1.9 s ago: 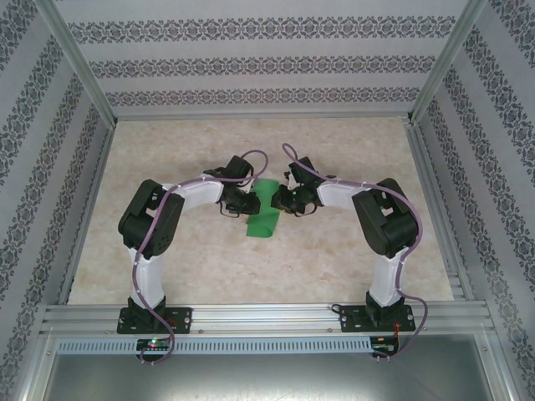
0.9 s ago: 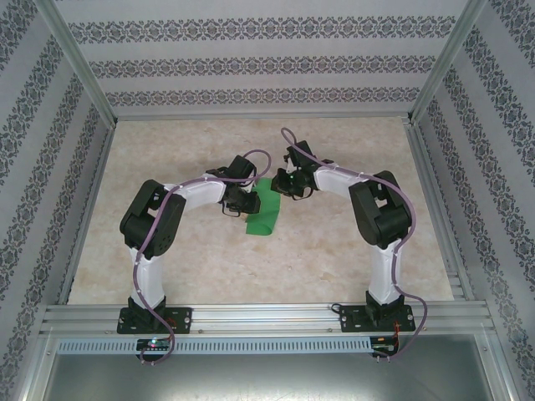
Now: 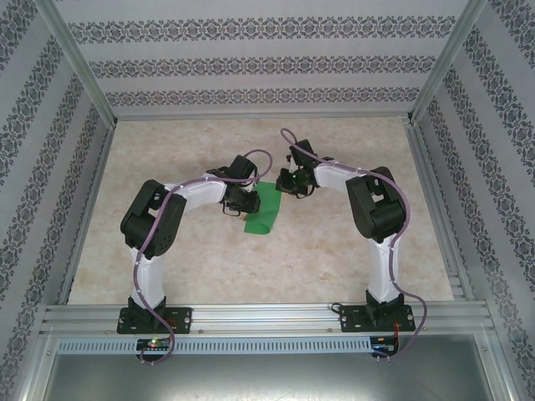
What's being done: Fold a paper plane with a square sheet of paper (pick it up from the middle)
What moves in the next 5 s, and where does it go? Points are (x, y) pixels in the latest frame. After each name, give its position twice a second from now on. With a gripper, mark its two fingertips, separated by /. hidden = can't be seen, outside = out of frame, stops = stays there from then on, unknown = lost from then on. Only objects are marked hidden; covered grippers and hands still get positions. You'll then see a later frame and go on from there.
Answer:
robot's right gripper: (280, 188)/(282, 189) (286, 187)/(287, 187) (273, 187)/(275, 188) (282, 179)/(283, 180) (280, 183)/(281, 184) (271, 205)/(273, 206) (273, 210)/(274, 210) (274, 214)/(275, 214) (269, 214)/(270, 215) (275, 224)/(276, 225) (271, 216)/(273, 217)

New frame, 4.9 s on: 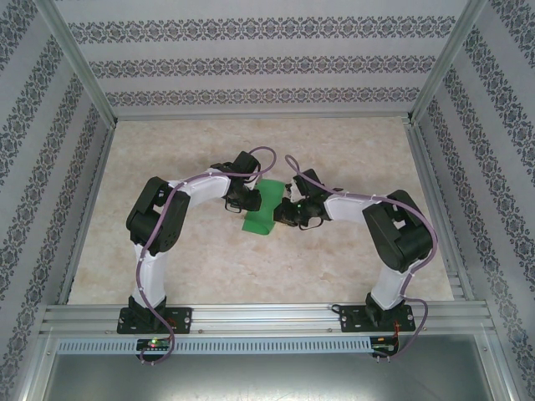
robot's right gripper: (274, 220)/(275, 220) (266, 222)/(267, 223) (269, 233)/(271, 234) (269, 233)/(270, 233) (266, 232)/(267, 233) (273, 239)/(275, 240) (280, 205)/(286, 209) (277, 196)/(285, 201) (273, 194)/(281, 198) (269, 197)/(277, 201) (270, 200)/(272, 201)

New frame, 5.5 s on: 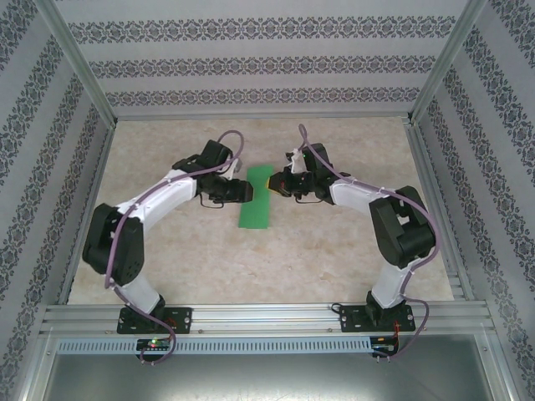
green folded paper sheet: (256, 196) (257, 180) (258, 175) (260, 185) (263, 200) (265, 213) stops
robot's left gripper: (234, 199)/(250, 198) (233, 200)/(247, 195) (238, 194)/(243, 192) (242, 195)/(242, 195) (250, 212)/(251, 212) (257, 222)/(258, 222) (262, 218)/(263, 218) (264, 218)/(265, 217) stops
robot's right gripper: (267, 186)/(267, 186) (270, 166)/(270, 166) (270, 165)/(270, 165) (268, 169)/(268, 169) (270, 189)/(270, 189) (276, 203)/(276, 204) (279, 202)/(281, 204) (286, 200)/(295, 203) (284, 200)/(288, 201) stops

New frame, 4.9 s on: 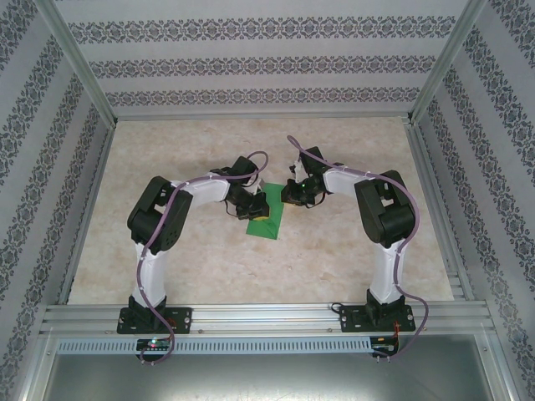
robot's left gripper: (267, 218)/(268, 218) (267, 217)/(269, 217) (267, 217)/(269, 217) (268, 218)/(270, 218) (270, 215)/(272, 215) (271, 216)/(273, 215) (271, 217)/(274, 217) (269, 217)/(279, 215) (270, 218)/(276, 217) stops
robot's right gripper: (282, 201)/(284, 202) (282, 202)/(284, 202) (282, 202)/(284, 202) (283, 202)/(285, 202) (283, 202)/(285, 202) (283, 202)/(285, 202) (283, 202)/(285, 202) (287, 201)/(289, 202) (289, 207)/(291, 208) (277, 212)/(278, 212) (277, 216)/(278, 216)

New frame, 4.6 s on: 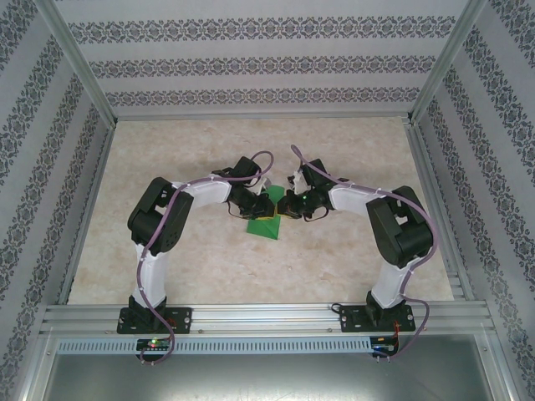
robot's left gripper: (270, 218)/(274, 217) (269, 220)/(273, 219) (269, 216)/(272, 215) (261, 215)/(265, 214) (260, 213)/(263, 213) (259, 215)/(263, 214) (259, 215)/(263, 214) (259, 215)/(263, 214) (259, 215)/(263, 214) (259, 214)/(263, 214) (259, 206)/(264, 206)

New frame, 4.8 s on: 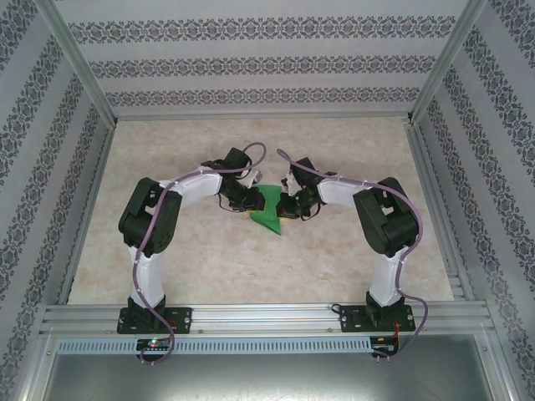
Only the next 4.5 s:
green folded paper sheet: (267, 208) (267, 210) (267, 211) (265, 216) stops
robot's left gripper: (258, 210)/(263, 210) (261, 212)/(266, 212) (259, 221)/(264, 221) (258, 222)/(263, 222) (259, 220)/(264, 220) (258, 221)/(263, 221) stops
robot's right gripper: (278, 216)/(278, 216) (278, 217)/(278, 217) (278, 219)/(279, 219) (278, 221)/(279, 221) (275, 223)/(277, 223) (275, 224)/(276, 224) (274, 224)/(277, 224) (273, 224)/(278, 224) (265, 231)/(267, 231) (269, 235)/(272, 235)

